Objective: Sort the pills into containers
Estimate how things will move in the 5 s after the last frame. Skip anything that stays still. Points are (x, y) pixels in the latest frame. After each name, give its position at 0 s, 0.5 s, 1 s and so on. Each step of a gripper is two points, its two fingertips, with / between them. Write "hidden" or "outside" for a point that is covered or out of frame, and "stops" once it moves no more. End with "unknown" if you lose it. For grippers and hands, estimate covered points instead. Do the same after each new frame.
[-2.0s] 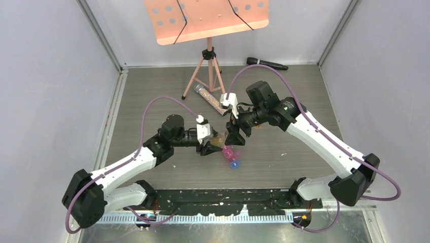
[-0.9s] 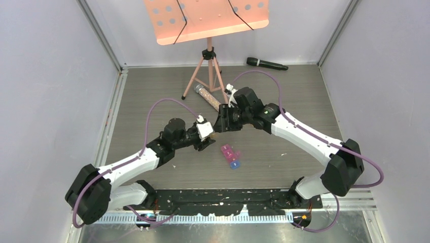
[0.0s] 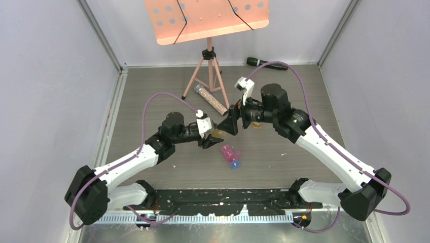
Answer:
robot's left gripper: (220, 128)/(223, 139) (223, 132)/(224, 144) (219, 129)/(221, 140) (218, 126)/(222, 136) (219, 128)/(222, 139) (223, 135)/(223, 146) (223, 135)/(223, 146) (221, 133)/(223, 143) (218, 125)/(222, 135) (220, 128)/(223, 138) (222, 139)/(221, 150)
robot's right gripper: (218, 126)/(229, 114) (224, 135)/(229, 126) (219, 129)/(226, 125) (215, 118)/(229, 120) (222, 107)/(238, 104) (223, 135)/(230, 120) (221, 138)/(225, 124) (217, 134)/(222, 127) (211, 120)/(228, 118) (224, 125)/(238, 109) (220, 146)/(222, 127)

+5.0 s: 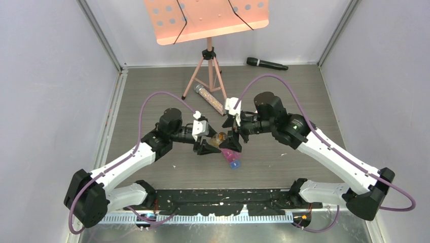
small amber pill bottle: (217, 140) (215, 139) (212, 134) (214, 134) (214, 138) (214, 140) (213, 136) (212, 132) hidden hidden (226, 123)
robot's left gripper: (222, 139)/(221, 150) (221, 139)/(220, 150) (213, 130)/(216, 141) (214, 130)/(217, 140) (218, 138)/(219, 149) (219, 140)/(219, 151) (217, 133)/(219, 144) (213, 125)/(217, 135) (213, 124)/(217, 134) (211, 125)/(216, 136) (199, 115)/(213, 132)
robot's right gripper: (220, 145)/(222, 126) (219, 142)/(221, 133) (210, 129)/(218, 126) (211, 117)/(225, 115) (218, 141)/(223, 125) (215, 144)/(218, 133) (212, 134)/(216, 127) (208, 122)/(221, 120) (208, 129)/(219, 125) (207, 129)/(217, 125) (230, 116)/(241, 116)

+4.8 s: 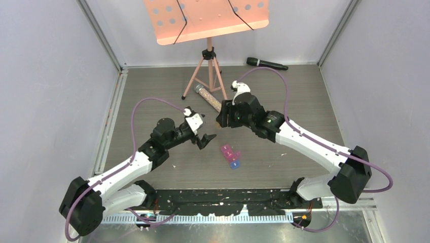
small amber pill bottle: (220, 122) (236, 124) (240, 125) stops
robot's left gripper: (205, 116)/(216, 134) (188, 113)/(206, 125) (175, 115)/(195, 121) (185, 126)/(202, 131) (202, 143)/(216, 143) (219, 155)/(226, 153) (224, 154)/(228, 152) stops
robot's right gripper: (218, 119)/(229, 117) (235, 119)/(247, 118) (235, 123)/(246, 122) (233, 121)/(248, 120) (247, 126)/(260, 126) (252, 149)/(258, 150) (248, 149)/(254, 150) (242, 154)/(248, 154) (237, 157)/(242, 157) stops

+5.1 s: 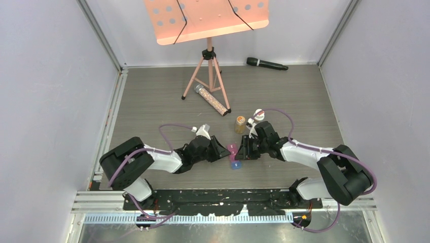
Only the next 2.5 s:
robot's left gripper: (227, 153)/(230, 152) (230, 158)/(232, 157) (231, 157)/(231, 157) (220, 144)/(232, 142) (173, 133)/(193, 130) (142, 136)/(164, 132)
robot's right gripper: (235, 157)/(240, 158) (235, 157)/(240, 158) (236, 157)/(239, 158) (235, 144)/(246, 144) (276, 113)/(298, 115) (360, 124)/(382, 140)

